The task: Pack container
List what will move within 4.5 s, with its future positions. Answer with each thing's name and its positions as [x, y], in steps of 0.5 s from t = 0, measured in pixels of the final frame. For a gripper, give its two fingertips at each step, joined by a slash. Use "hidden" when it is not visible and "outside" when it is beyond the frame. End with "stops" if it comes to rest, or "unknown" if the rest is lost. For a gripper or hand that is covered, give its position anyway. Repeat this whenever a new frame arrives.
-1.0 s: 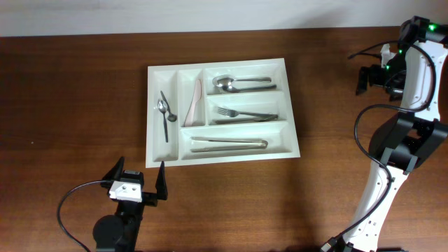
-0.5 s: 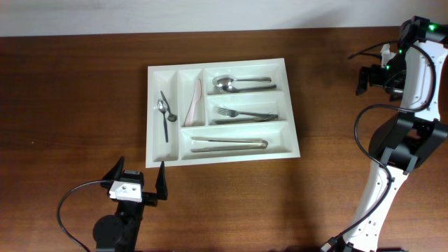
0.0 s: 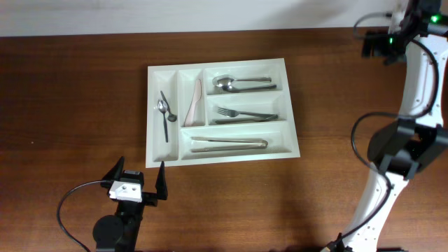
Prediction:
robot's right gripper: [364, 45]/[398, 49] [368, 48]/[411, 50] [354, 110]/[408, 105] [337, 148]/[390, 136] [315, 155]/[361, 140] [309, 153]/[351, 140] [310, 151]/[351, 141] [304, 158]/[340, 149] stops

